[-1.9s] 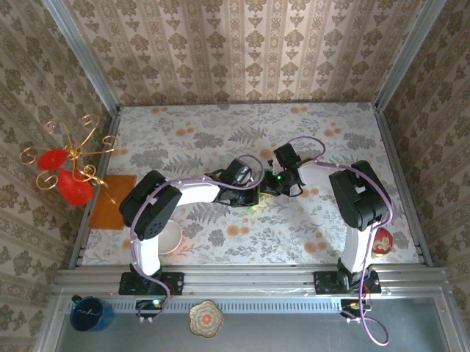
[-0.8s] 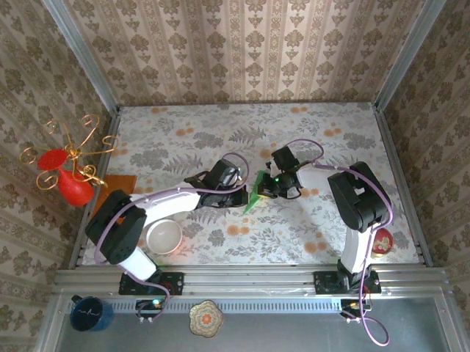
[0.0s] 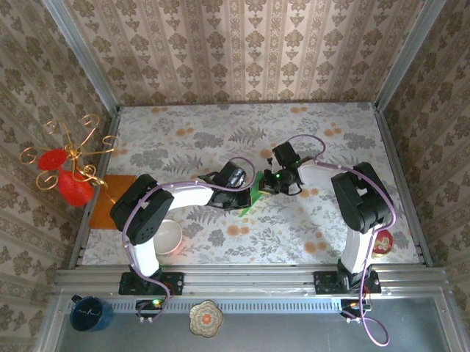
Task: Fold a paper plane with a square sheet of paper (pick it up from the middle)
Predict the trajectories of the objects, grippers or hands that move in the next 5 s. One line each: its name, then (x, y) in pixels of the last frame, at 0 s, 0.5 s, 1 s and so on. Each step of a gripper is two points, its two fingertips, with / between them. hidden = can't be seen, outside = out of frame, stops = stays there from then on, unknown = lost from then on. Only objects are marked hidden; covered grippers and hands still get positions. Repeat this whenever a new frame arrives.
robot's left gripper: (249, 204)/(249, 204) (248, 204)/(249, 204) (256, 193)/(256, 193) (254, 196)/(254, 196) (253, 196)/(254, 196) (254, 195)/(254, 195) (253, 196)/(254, 196) (253, 197)/(253, 197) (253, 198)/(253, 198) (252, 186)/(254, 185) (206, 190)/(222, 186)
robot's right gripper: (261, 189)/(262, 189) (263, 184)/(264, 185) (263, 185)/(264, 185) (262, 185)/(264, 185) (261, 192)/(262, 192) (270, 179)/(271, 179) (284, 161)/(285, 161) (265, 177)/(266, 177) (272, 173)/(272, 173) (282, 162)/(287, 164) (263, 188)/(279, 190)

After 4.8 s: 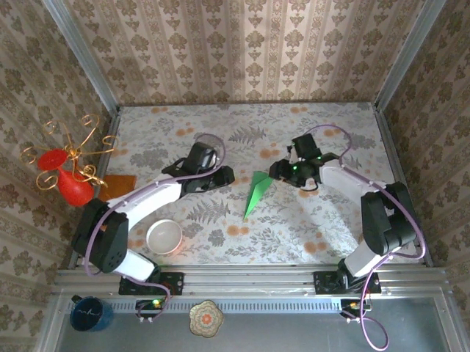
green paper plane: (258, 190) (257, 190) (257, 191) (254, 189) (247, 185) (239, 181) (239, 192) (247, 192) (247, 191) stops
robot's left gripper: (224, 179)/(233, 177) (199, 189)/(220, 185) (202, 192)/(224, 189) (203, 196)/(225, 192) (203, 197)/(226, 192) (202, 192)/(221, 184) (200, 190)/(216, 180) (222, 196)/(234, 191) (235, 190)/(238, 188) (231, 185)/(231, 184) (232, 186)/(232, 186)
robot's right gripper: (272, 175)/(284, 179) (256, 186)/(274, 188) (257, 190)/(272, 193) (266, 192)/(273, 194) (272, 192)/(272, 192) (255, 175)/(256, 175) (247, 187)/(247, 187) (257, 190)/(257, 190) (257, 188)/(258, 189) (264, 184)/(264, 184) (265, 185)/(265, 186)

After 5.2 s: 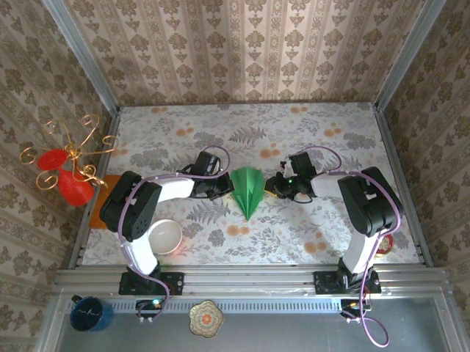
green paper plane: (248, 190) (248, 191) (248, 193) (249, 194) (250, 193) (254, 188) (260, 175) (266, 162) (269, 157) (268, 159) (267, 153)
robot's left gripper: (233, 189)/(233, 189) (235, 189)/(235, 189) (237, 189)/(237, 189) (238, 189)/(238, 189) (237, 189)/(239, 188) (224, 188)/(233, 184) (202, 191)/(220, 185) (189, 189)/(211, 182) stops
robot's right gripper: (265, 188)/(268, 190) (258, 191)/(266, 193) (246, 201)/(254, 202) (242, 201)/(252, 201) (246, 202)/(255, 202) (250, 199)/(256, 200) (256, 195)/(258, 195) (268, 167)/(269, 167) (270, 164)/(275, 164) stops

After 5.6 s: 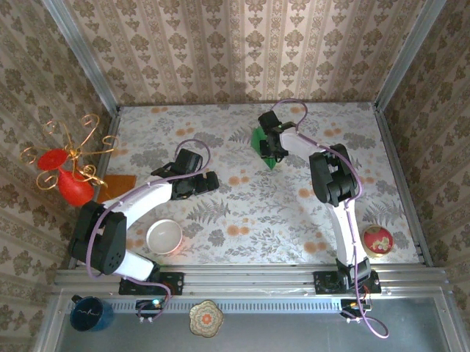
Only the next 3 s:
robot's left gripper: (189, 190)/(213, 183) (185, 182)/(209, 177) (150, 168)/(177, 162) (135, 181)/(162, 177) (140, 175)/(166, 174) (147, 168)/(171, 169) (145, 167)/(170, 167)
robot's right gripper: (268, 154)/(277, 154) (266, 150)/(276, 150) (300, 135)/(323, 139) (334, 170)/(361, 177) (329, 160)/(355, 166) (321, 160)/(347, 163) (320, 161)/(346, 163)

